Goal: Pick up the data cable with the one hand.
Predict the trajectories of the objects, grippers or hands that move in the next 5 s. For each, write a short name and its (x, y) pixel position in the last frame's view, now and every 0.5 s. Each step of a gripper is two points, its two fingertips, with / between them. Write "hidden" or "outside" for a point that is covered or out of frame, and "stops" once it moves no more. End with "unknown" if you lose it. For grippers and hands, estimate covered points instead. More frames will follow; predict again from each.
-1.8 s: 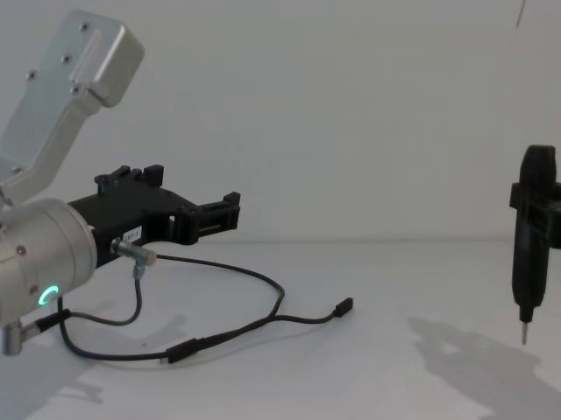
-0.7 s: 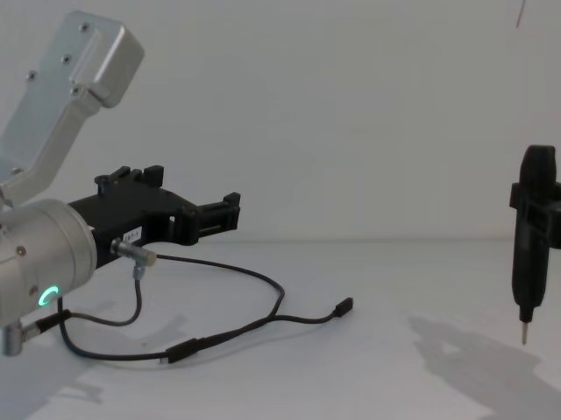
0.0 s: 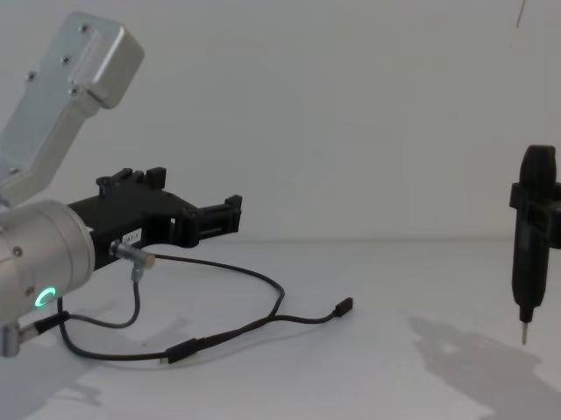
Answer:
black data cable: (198, 301) (198, 301) (198, 301) (198, 301) (198, 301) (198, 301) (198, 301) (198, 302) (201, 302) (202, 315) (196, 322)
left gripper: (237, 207)/(160, 178) (245, 258)/(174, 224) (247, 341)/(188, 297) (253, 384)/(204, 334) (266, 380)/(220, 333) (281, 366)/(235, 325) (286, 355)/(250, 326) (281, 347)/(263, 332) (279, 339)/(271, 333) (271, 370)/(263, 362) (243, 367)/(236, 359)

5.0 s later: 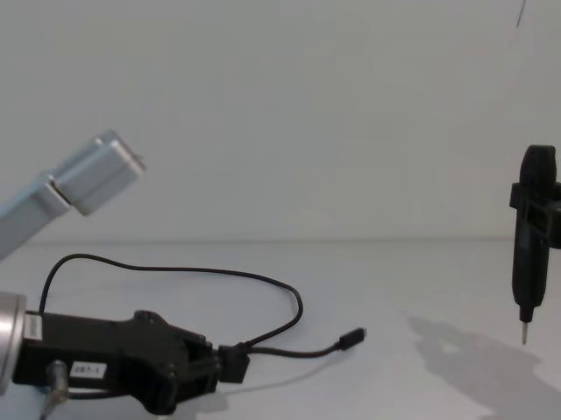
black data cable: (196, 322) (193, 314) (195, 310) stops
black voltage tester pen: (532, 236) (531, 231) (519, 193) (483, 158) (446, 155) (415, 160) (401, 163) (397, 171) (403, 178) (410, 182) (410, 180)
left gripper: (243, 367)/(236, 359) (237, 333)/(231, 324) (239, 321)/(232, 312) (241, 318)/(234, 309) stops
right gripper: (515, 196)/(539, 194) (515, 191)/(538, 189) (508, 150)/(531, 152) (476, 111)/(497, 117) (440, 108)/(458, 114) (410, 113)/(426, 119) (396, 117)/(413, 123) (392, 127)/(409, 132) (397, 135)/(414, 139) (405, 139)/(421, 143) (404, 137)/(421, 141)

